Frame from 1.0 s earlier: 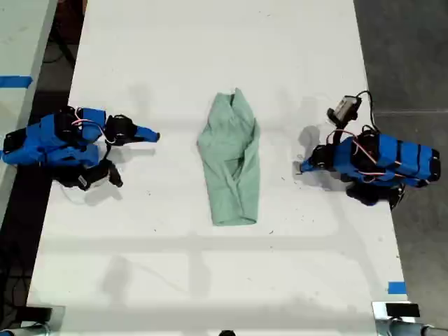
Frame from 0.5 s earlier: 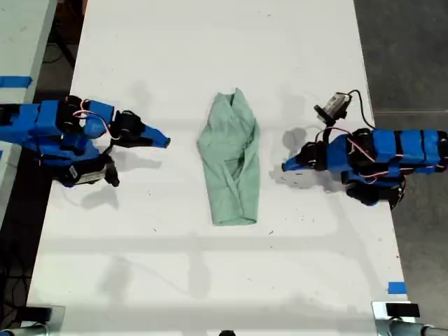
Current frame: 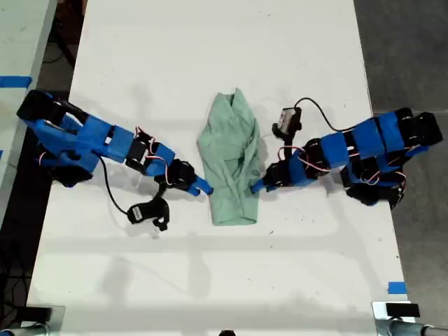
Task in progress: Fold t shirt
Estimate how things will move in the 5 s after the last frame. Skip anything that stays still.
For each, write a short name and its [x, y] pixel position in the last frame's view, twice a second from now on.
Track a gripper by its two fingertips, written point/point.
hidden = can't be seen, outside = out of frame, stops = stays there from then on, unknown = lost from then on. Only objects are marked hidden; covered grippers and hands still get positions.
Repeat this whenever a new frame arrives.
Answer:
green t-shirt: [231, 158] [231, 158] [234, 147] [237, 136] [234, 138] stops
robot's left gripper: [207, 195]/[213, 194] [224, 212]/[226, 212] [215, 207]/[215, 207] [215, 98]/[220, 95] [162, 114]/[162, 114] [161, 149]/[161, 149] [161, 150]/[161, 150] [161, 150]/[161, 150] [161, 150]/[161, 150] [155, 160]/[156, 159] [155, 160]/[157, 159]
robot's right gripper: [261, 186]/[271, 187] [253, 197]/[268, 197] [234, 196]/[236, 196] [266, 98]/[279, 105] [287, 136]/[288, 137] [292, 167]/[292, 167] [293, 168]/[294, 168] [293, 168]/[294, 168] [293, 168]/[294, 168] [299, 170]/[301, 170] [299, 170]/[301, 170]

